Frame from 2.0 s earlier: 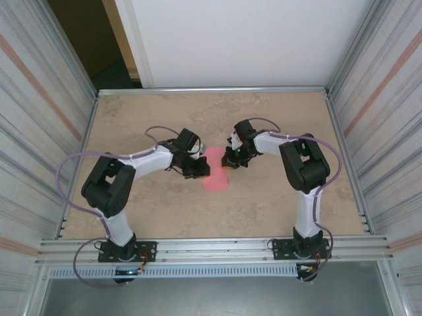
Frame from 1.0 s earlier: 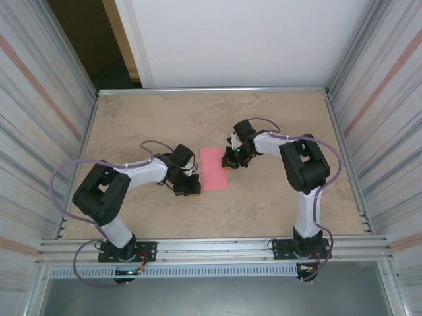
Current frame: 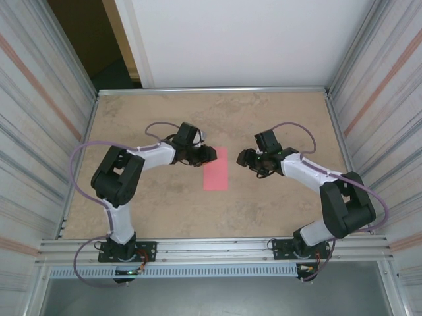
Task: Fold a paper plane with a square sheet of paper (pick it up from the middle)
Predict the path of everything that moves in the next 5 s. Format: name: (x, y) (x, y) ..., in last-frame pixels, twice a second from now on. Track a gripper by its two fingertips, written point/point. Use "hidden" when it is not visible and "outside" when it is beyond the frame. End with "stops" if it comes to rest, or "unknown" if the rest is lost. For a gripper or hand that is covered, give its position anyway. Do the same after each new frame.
robot's right gripper: (240, 161)/(251, 166) (236, 162)/(246, 168) (228, 172)/(237, 178) (225, 176)/(232, 181) (224, 180)/(231, 184) (222, 179)/(228, 182) (225, 180)/(228, 182) (228, 181)/(228, 182) (230, 180)/(230, 181) (226, 173)/(226, 173) (217, 174)/(218, 174)

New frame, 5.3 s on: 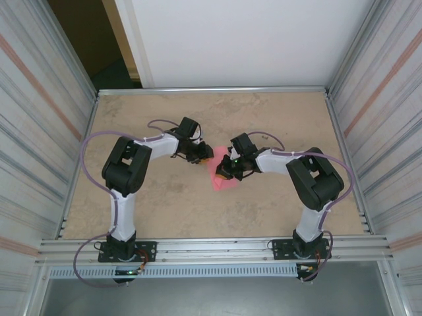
robot's left gripper: (209, 160)/(213, 158) (210, 159)/(214, 157) (210, 159)/(214, 157) (210, 159)/(214, 157) (210, 159)/(214, 157) (210, 159)/(214, 157) (210, 159)/(214, 157) (201, 146)/(207, 143) (190, 154)/(196, 151) (206, 167)/(208, 166) (213, 168)/(214, 168)

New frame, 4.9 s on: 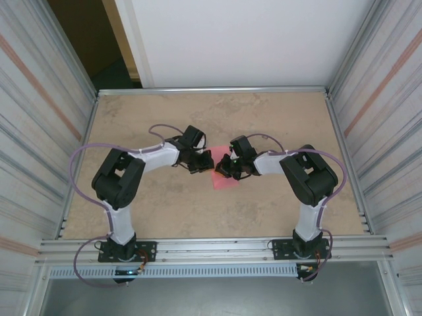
robot's left gripper: (213, 168)/(213, 168) (213, 168)/(213, 168) (211, 170)/(211, 170) (210, 169)/(210, 169) (210, 169)/(210, 169) (211, 164)/(211, 164) (211, 175)/(211, 175) (214, 181)/(214, 181) (213, 182)/(213, 182) (212, 183)/(212, 183) (210, 183)/(210, 183)

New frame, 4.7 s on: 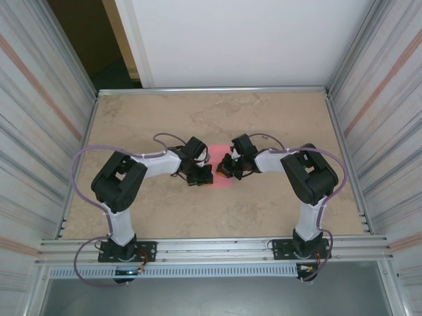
robot's right gripper: (217, 172)/(217, 173) (217, 172)/(217, 172) (217, 172)/(217, 172) (217, 172)/(217, 172) (220, 171)/(220, 171) (214, 175)/(214, 175) (214, 175)/(214, 175) (224, 168)/(225, 168) (233, 157)/(233, 157) (219, 171)/(219, 171) (220, 171)/(220, 171)

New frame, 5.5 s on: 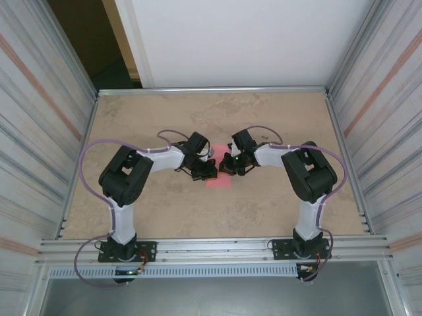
pink folded paper: (220, 166) (220, 166) (220, 166) (220, 166) (220, 166) (220, 165) (220, 165) (220, 165) (219, 165) (220, 156) (221, 136)
robot's left gripper: (217, 178)/(217, 178) (204, 185)/(204, 185) (210, 170)/(210, 170) (214, 167)/(215, 167) (209, 169)/(212, 168) (210, 169)/(212, 168) (210, 169)/(212, 168) (210, 169)/(212, 168) (207, 168)/(210, 167) (190, 153)/(198, 147) (194, 138)/(204, 129)
robot's right gripper: (220, 171)/(220, 171) (220, 171)/(220, 171) (218, 163)/(220, 164) (229, 162)/(236, 167) (225, 163)/(232, 168) (223, 166)/(228, 170) (222, 166)/(226, 170) (221, 164)/(223, 167) (222, 165)/(223, 166) (225, 156)/(225, 157) (229, 125)/(229, 125)

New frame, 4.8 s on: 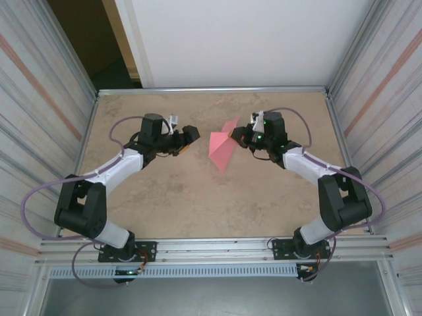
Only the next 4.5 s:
pink folded paper: (224, 144) (218, 126) (217, 124) (218, 124) (219, 124) (214, 126) (200, 137) (190, 146) (192, 152) (193, 154)
robot's left gripper: (190, 145)/(201, 136) (204, 140)/(213, 132) (212, 139)/(217, 132) (212, 134)/(214, 130) (214, 135)/(214, 134) (209, 134)/(209, 134) (191, 138)/(192, 138) (187, 148)/(188, 149) (200, 159)/(206, 162) (181, 144)/(194, 140)
robot's right gripper: (229, 134)/(229, 135) (226, 122)/(227, 122) (225, 122)/(225, 122) (228, 124)/(228, 124) (228, 123)/(228, 125) (236, 124)/(241, 132) (247, 132)/(257, 141) (255, 134)/(265, 143) (260, 135)/(269, 145) (231, 147)/(242, 154)

